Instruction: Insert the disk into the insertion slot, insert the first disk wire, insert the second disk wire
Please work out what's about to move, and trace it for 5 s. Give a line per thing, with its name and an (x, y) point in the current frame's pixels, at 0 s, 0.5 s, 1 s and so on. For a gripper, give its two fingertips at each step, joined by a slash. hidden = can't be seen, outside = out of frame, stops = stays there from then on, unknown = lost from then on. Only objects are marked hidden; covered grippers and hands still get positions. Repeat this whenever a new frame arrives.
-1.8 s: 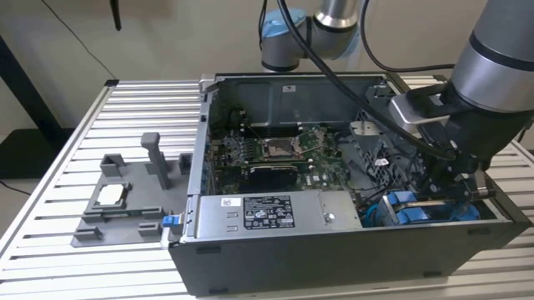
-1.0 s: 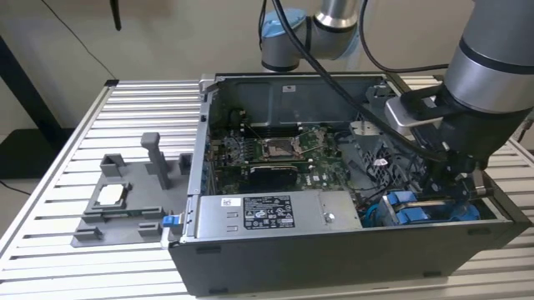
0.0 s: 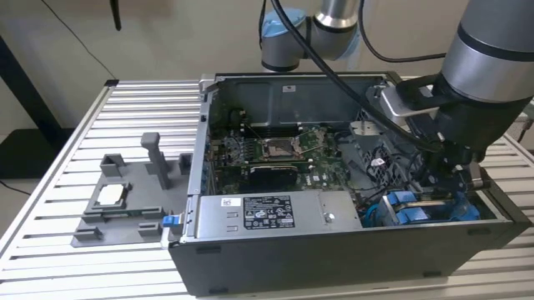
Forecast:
gripper: (425, 179)/(426, 182) (419, 170)/(425, 182) (412, 166)/(417, 178) (410, 165)/(411, 169) (412, 167)/(413, 171) (416, 173)/(418, 177) (425, 181)/(427, 185) (430, 184)/(432, 187) stops

